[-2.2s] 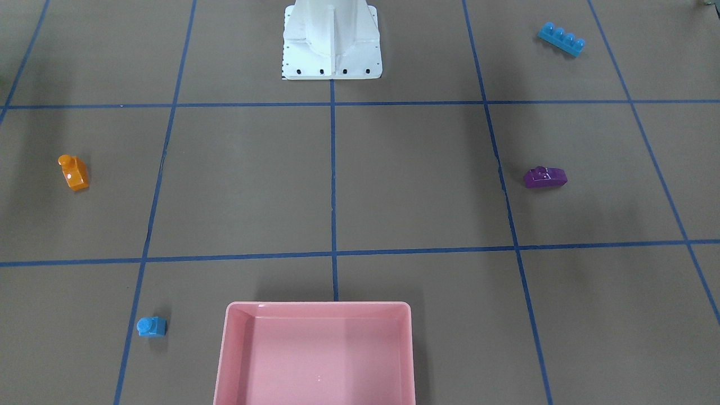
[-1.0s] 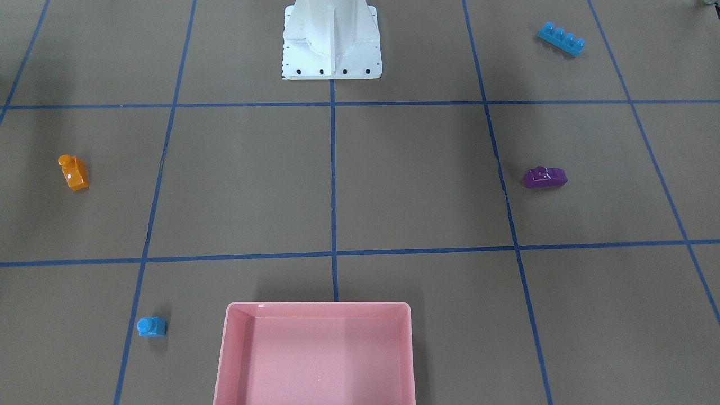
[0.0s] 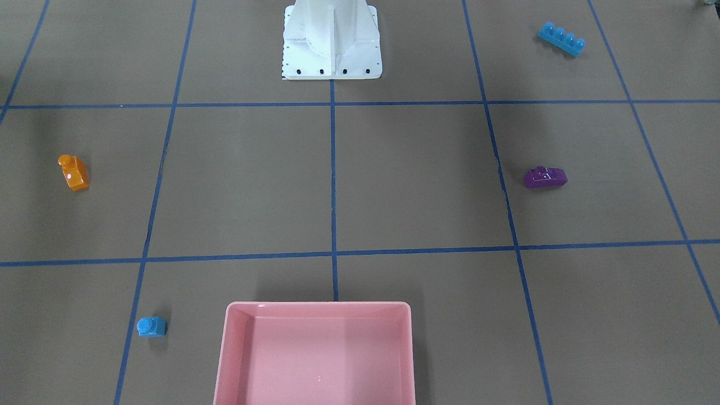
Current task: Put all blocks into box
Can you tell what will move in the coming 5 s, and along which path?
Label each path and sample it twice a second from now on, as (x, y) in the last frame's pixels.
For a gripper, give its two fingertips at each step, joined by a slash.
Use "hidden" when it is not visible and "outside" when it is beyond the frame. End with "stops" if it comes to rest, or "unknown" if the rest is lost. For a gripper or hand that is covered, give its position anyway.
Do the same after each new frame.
orange block: (73, 172) (73, 172) (73, 172) (73, 172) (73, 172) (73, 172) (73, 172) (86, 182) (120, 207) (154, 231) (190, 284)
robot's right gripper: outside outside (54, 148)/(7, 159) (77, 149)/(33, 158) (96, 155)/(55, 166) (95, 158)/(54, 170) (88, 161)/(54, 171) (83, 168)/(68, 172) (95, 178)/(79, 183) (163, 218)/(145, 222) (221, 308)/(201, 309)

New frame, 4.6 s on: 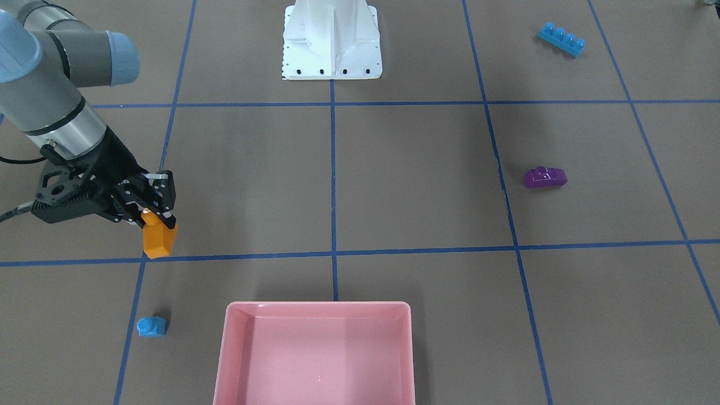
orange block: (158, 234) (194, 290) (230, 346) (243, 357) (250, 355) stops
purple block: (546, 177) (546, 177) (546, 177) (546, 177) (546, 177) (546, 177) (546, 177) (545, 176) (543, 176) (542, 176) (526, 171)
robot's left gripper: outside outside outside outside outside (707, 177)/(662, 152) (608, 181)/(577, 153) (567, 183)/(542, 156) (557, 189)/(533, 161) (547, 184)/(537, 172) (538, 179)/(528, 169)
robot's right gripper: (171, 226)/(152, 230) (225, 316)/(205, 317) (248, 350)/(228, 348) (262, 339)/(228, 338) (252, 329)/(195, 331) (160, 263)/(99, 273) (71, 196)/(8, 207) (24, 173)/outside (20, 170)/outside stops

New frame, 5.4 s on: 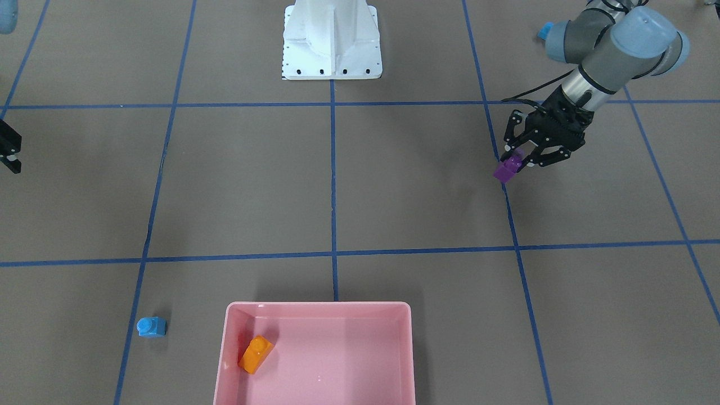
purple block: (509, 166) (444, 187) (425, 242) (410, 301) (396, 361) (387, 360) (381, 351) stops
robot's left gripper: (514, 171)/(501, 162) (452, 189)/(438, 182) (415, 252)/(398, 248) (400, 327)/(379, 326) (403, 363)/(381, 365) (395, 358)/(375, 360) (402, 350)/(361, 353) (419, 343)/(366, 345) (455, 314)/(405, 304) (505, 249)/(459, 236) (523, 219)/(477, 205)
robot's right gripper: (18, 171)/outside (17, 171)/outside (16, 172)/outside (16, 171)/outside (16, 171)/outside (17, 170)/outside (18, 171)/outside (22, 179)/outside (58, 229)/outside (89, 295)/(33, 304) (158, 336)/(108, 340)

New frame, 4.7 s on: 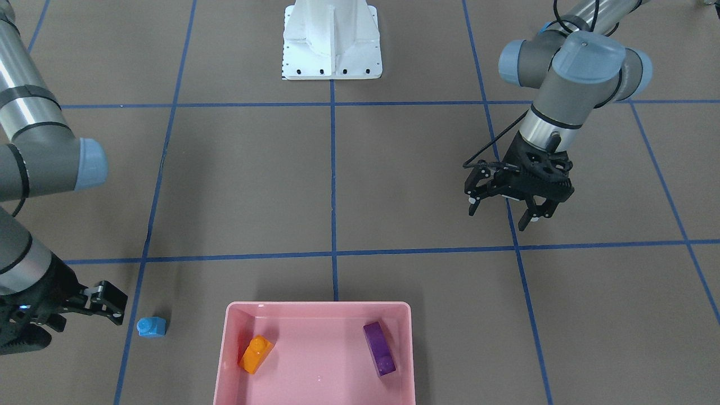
small blue block: (151, 326) (149, 331) (148, 335) (146, 340) (213, 345) (281, 351) (293, 352) (304, 353) stops
robot's left gripper: (517, 230)/(472, 216) (522, 218)/(477, 204) (521, 219)/(475, 205) (520, 219)/(475, 205) (519, 220)/(474, 205) (519, 220)/(474, 206) (519, 220)/(474, 206) (528, 212)/(483, 197) (551, 184)/(507, 170) (598, 152)/(558, 137) (631, 96)/(599, 76)
robot's right gripper: (117, 319)/(62, 325) (171, 336)/(124, 339) (171, 331)/(137, 333) (163, 346)/(145, 346) (216, 374)/(195, 371) (294, 359)/(274, 355) (315, 351)/(278, 342) (300, 347)/(243, 337) (191, 280)/(129, 278) (79, 219)/(15, 223) (54, 198)/outside

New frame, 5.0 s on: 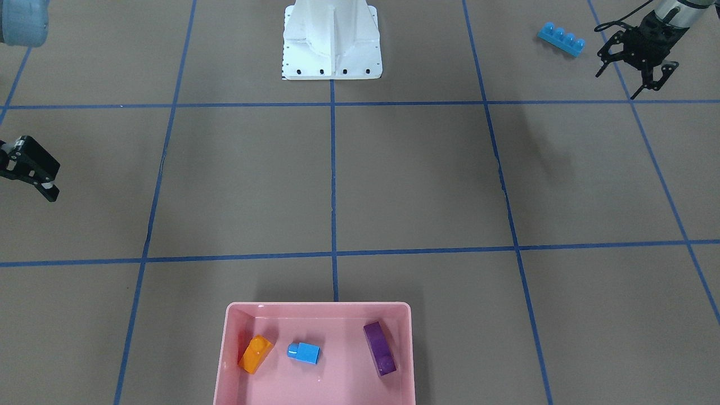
long blue four-stud block: (561, 39) (561, 39) (561, 39) (561, 39) (561, 39) (561, 39) (561, 36) (560, 34) (558, 25) (556, 15) (531, 38)
robot's left gripper: (631, 99)/(599, 79) (631, 61)/(603, 40) (630, 47)/(599, 34) (611, 49)/(580, 42) (601, 45)/(569, 43) (591, 41)/(560, 41) (578, 36)/(550, 36) (572, 37)/(554, 36) (571, 32)/(561, 31) (566, 18)/(557, 16) (555, 28)/(546, 25)
robot's right gripper: (54, 198)/outside (53, 196)/outside (54, 196)/outside (55, 195)/outside (57, 194)/outside (56, 193)/outside (56, 192)/outside (56, 189)/outside (57, 188)/outside (57, 188)/outside (24, 184)/outside

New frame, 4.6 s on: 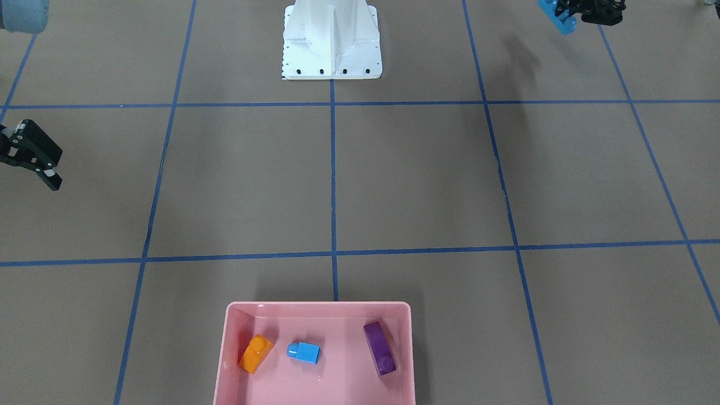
long blue four-stud block: (556, 13) (528, 41) (500, 68) (469, 103) (424, 160) (381, 217) (366, 278) (352, 338) (345, 366) stops
robot's left gripper: (565, 18)/(556, 16) (554, 30)/(545, 27) (520, 62)/(511, 58) (483, 102)/(472, 98) (439, 140)/(426, 136) (393, 214)/(378, 212) (376, 285)/(359, 284) (370, 330)/(343, 333) (358, 309)/(301, 311) (380, 245)/(330, 238) (406, 225)/(358, 216)
robot's right gripper: (57, 188)/outside (16, 183)/outside outside outside outside outside outside outside outside outside outside

